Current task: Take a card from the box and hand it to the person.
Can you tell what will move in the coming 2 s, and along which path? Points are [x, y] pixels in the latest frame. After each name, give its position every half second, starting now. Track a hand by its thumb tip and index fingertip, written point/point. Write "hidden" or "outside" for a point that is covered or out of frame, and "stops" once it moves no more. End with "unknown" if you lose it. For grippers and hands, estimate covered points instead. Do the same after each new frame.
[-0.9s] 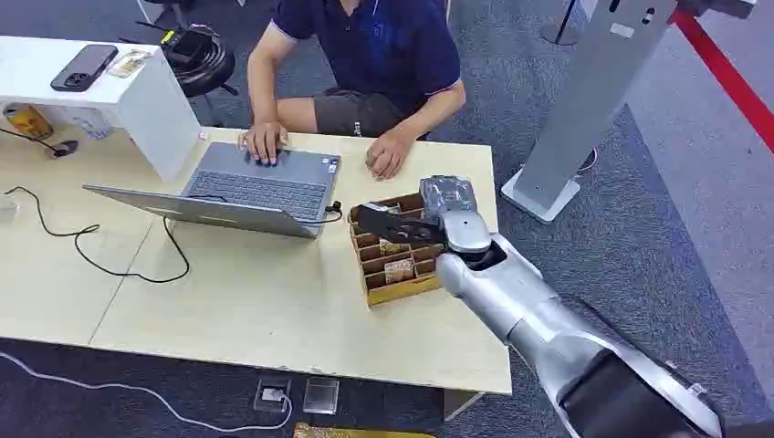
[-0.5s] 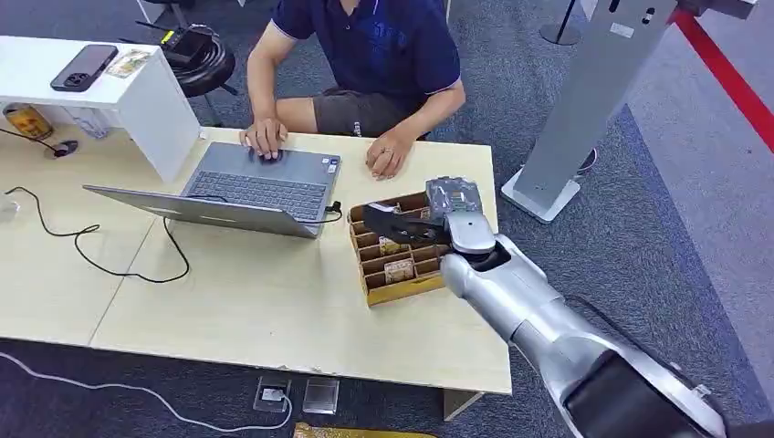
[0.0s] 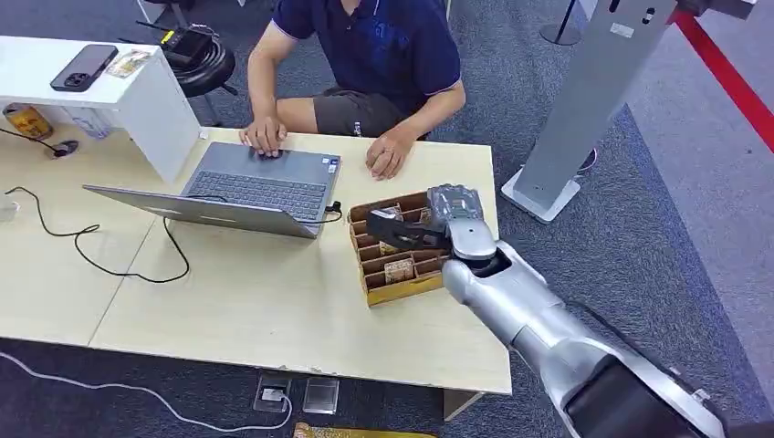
small yellow printed card: [433, 215] [434, 217] [434, 219] [430, 207] [429, 175]
five-fingered robot hand: [432, 221]/[434, 206] [433, 222]/[435, 207] [434, 223]/[436, 209] [429, 211]/[433, 197] [432, 182]/[438, 166]
human hand on the right: [368, 163]/[374, 175] [379, 152]/[384, 162] [390, 141]/[395, 148] [423, 149]/[431, 154] [428, 156]/[438, 164]

